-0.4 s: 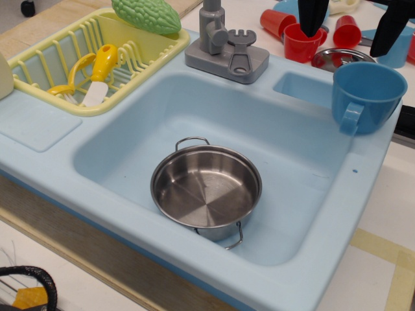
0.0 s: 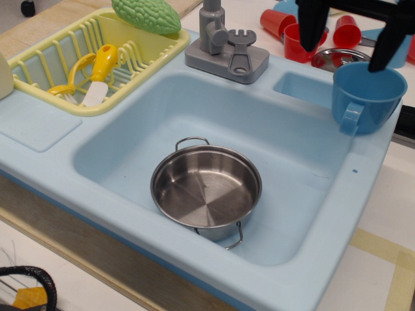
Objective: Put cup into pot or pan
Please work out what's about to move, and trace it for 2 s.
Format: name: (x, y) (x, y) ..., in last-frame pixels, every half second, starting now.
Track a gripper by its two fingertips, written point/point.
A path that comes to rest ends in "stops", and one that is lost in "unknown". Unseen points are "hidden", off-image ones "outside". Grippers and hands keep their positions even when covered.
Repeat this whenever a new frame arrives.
blue plastic cup: (368, 98) (368, 98) (361, 95) (323, 102) (241, 122)
black gripper: (309, 51)/(373, 71) (313, 76)/(362, 86) (318, 103)/(337, 104) (280, 111)/(298, 111) (200, 135)/(218, 133)

